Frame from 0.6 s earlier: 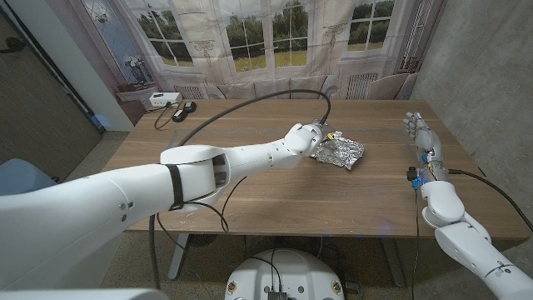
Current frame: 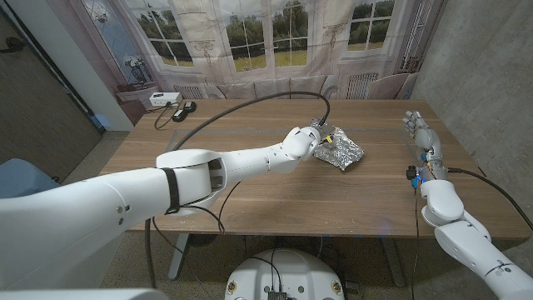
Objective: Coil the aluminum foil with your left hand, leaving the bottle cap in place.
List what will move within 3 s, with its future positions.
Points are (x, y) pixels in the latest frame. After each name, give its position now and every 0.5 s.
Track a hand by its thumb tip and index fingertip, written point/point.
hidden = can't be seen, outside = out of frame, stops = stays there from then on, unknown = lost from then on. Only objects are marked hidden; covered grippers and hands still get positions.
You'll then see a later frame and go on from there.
left robot hand: (333, 140)/(329, 133) (333, 141)/(328, 133) (333, 143)/(325, 133) (338, 138)/(329, 128) (344, 125)/(333, 115) (346, 112)/(333, 101) (339, 98)/(335, 90)
right robot hand: (404, 120)/(408, 112) (403, 119)/(408, 112) (403, 118)/(407, 111) (402, 119)/(406, 111) (402, 118)/(406, 110) (402, 115)/(406, 107) (398, 111)/(402, 104)

